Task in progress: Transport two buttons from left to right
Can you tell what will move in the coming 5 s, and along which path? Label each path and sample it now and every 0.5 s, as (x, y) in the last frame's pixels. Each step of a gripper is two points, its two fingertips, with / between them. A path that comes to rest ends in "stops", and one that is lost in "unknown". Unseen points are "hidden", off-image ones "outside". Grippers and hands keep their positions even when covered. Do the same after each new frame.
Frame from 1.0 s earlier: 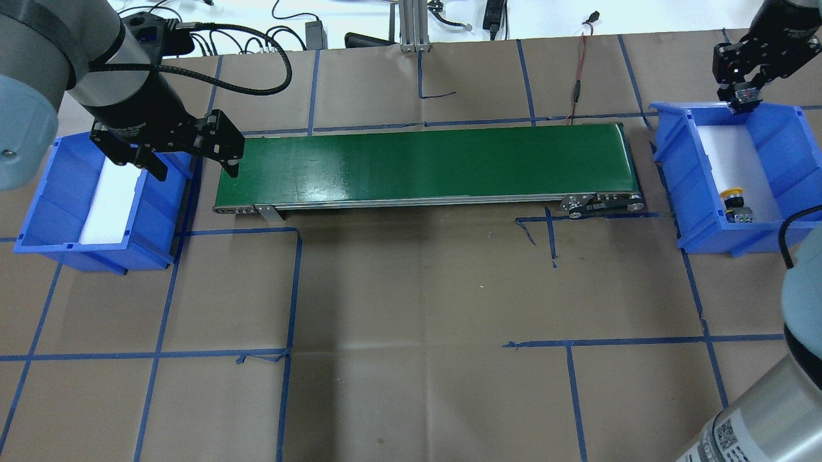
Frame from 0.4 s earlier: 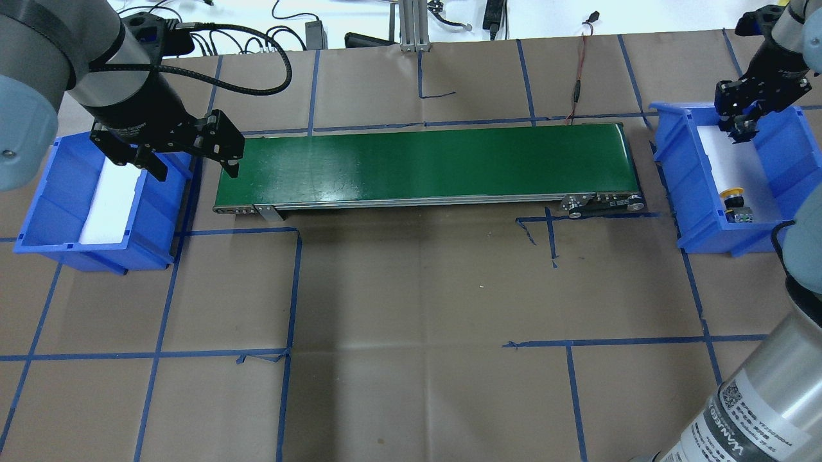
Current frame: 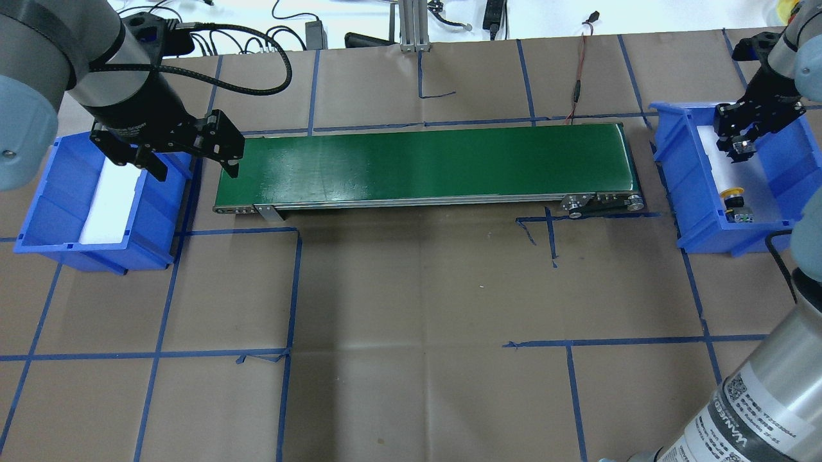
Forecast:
red-capped push button: (738, 145) (732, 152) (725, 158) stops
robot's right gripper: (726, 141)/(748, 140) (722, 149)/(744, 148) (714, 158)/(735, 157) (709, 156)/(743, 154) (723, 129)/(774, 125) (727, 83)/(789, 78) (612, 68)/(682, 60) (560, 129)/(630, 122) (561, 141)/(631, 137) (560, 142)/(631, 137) (543, 140)/(612, 139)

